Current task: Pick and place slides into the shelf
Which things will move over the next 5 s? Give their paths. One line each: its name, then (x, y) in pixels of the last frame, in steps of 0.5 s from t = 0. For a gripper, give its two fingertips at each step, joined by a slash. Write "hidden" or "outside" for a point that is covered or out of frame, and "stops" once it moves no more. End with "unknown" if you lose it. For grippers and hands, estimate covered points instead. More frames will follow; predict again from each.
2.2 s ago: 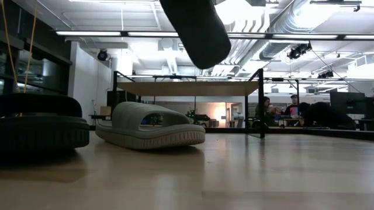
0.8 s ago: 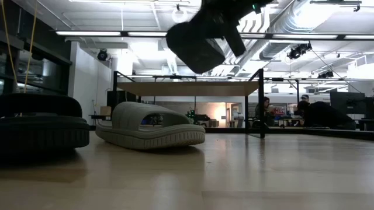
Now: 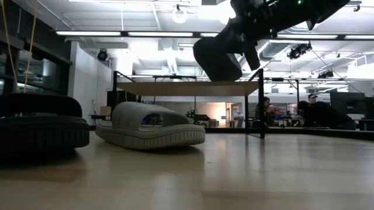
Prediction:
black slide sandal: (217, 59) (219, 66) (229, 69) (229, 70) (230, 72) (230, 73) stops
robot's right gripper: (208, 49)/(208, 47) (210, 61)/(209, 59) (215, 67)/(215, 66) (215, 69)/(215, 65) (221, 65)/(220, 57) (229, 64)/(230, 56) (220, 58)/(223, 48) (218, 64)/(222, 53) (218, 73)/(222, 60) (219, 72)/(220, 67) (227, 73)/(227, 73)

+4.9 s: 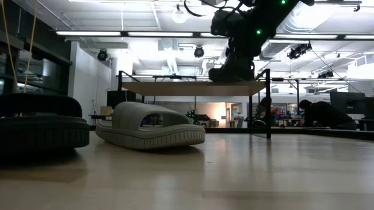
black slide sandal: (231, 75) (238, 75) (245, 74) (253, 75) (258, 75) stops
wooden shelf with black frame: (195, 98) (202, 99) (205, 99) (211, 99) (217, 99) stops
robot's right gripper: (224, 73)/(224, 72) (234, 72)/(234, 71) (248, 69)/(248, 69) (258, 69)/(258, 69) (268, 69)/(268, 69) (264, 67)/(268, 58) (264, 56)/(268, 47) (269, 81)/(272, 68) (263, 70)/(267, 59) (258, 69)/(261, 57) (259, 72)/(261, 60)

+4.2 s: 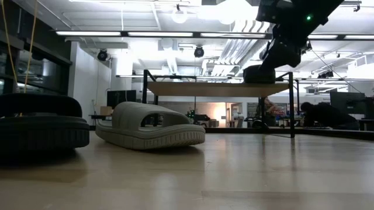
black slide sandal: (259, 75) (259, 75) (259, 75) (259, 75) (257, 74) (256, 74) (257, 74) (264, 72) (267, 66) (266, 67) (268, 74)
robot's right gripper: (259, 70)/(262, 59) (259, 71)/(261, 59) (260, 73)/(261, 64) (260, 76)/(262, 67) (263, 73)/(263, 73) (266, 74)/(266, 73) (257, 72)/(257, 71) (269, 69)/(269, 68) (276, 56)/(276, 55) (275, 57)/(275, 57) (273, 65)/(273, 65)

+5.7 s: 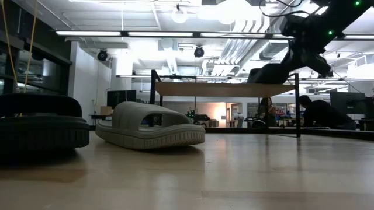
robot's left gripper: outside outside outside outside outside outside (122, 18)/(119, 14) (103, 49)/(102, 46) (77, 58)/(75, 53) (53, 72)/(48, 65) (38, 76)/(32, 64)
robot's right gripper: (278, 71)/(278, 71) (283, 76)/(283, 75) (285, 79)/(283, 72) (282, 71)/(280, 64) (272, 59)/(268, 54) (249, 34)/(247, 33) (240, 20)/(238, 22) stops

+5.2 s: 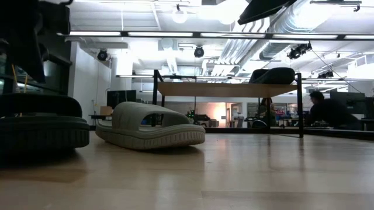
black slide sandal: (35, 124) (35, 124) (35, 124) (35, 124) (35, 124) (35, 125) (37, 129) (38, 133) (38, 133) (34, 128) (69, 49)
robot's left gripper: (45, 83)/(41, 70) (35, 106)/(27, 88) (40, 99)/(31, 77) (34, 109)/(25, 86) (34, 109)/(26, 86) (27, 122)/(16, 94) (27, 125)/(13, 97) (28, 119)/(20, 105) (22, 106)/(21, 104) (16, 82)/(15, 82) (39, 17)/(39, 17)
robot's right gripper: (240, 18)/(239, 22) (240, 18)/(238, 22) (239, 15)/(237, 20) (239, 14)/(237, 19) (239, 14)/(236, 19) (238, 13)/(236, 19) (238, 12)/(236, 18) (238, 12)/(236, 18) (237, 12)/(236, 18) (237, 12)/(235, 17) (230, 14)/(228, 17)

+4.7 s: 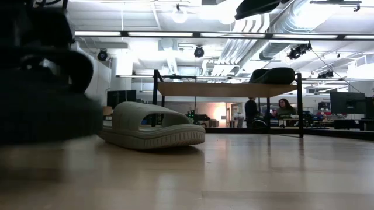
black slide sandal: (36, 98) (91, 16) hidden (137, 0) (136, 0) (137, 0) (136, 0) (142, 0) stops
robot's left gripper: (19, 62)/(19, 61) outside outside outside outside outside outside outside outside outside outside
robot's right gripper: (236, 13)/(235, 17) (227, 12)/(226, 14) (236, 8)/(236, 2) (230, 5)/outside outside outside outside outside outside outside outside

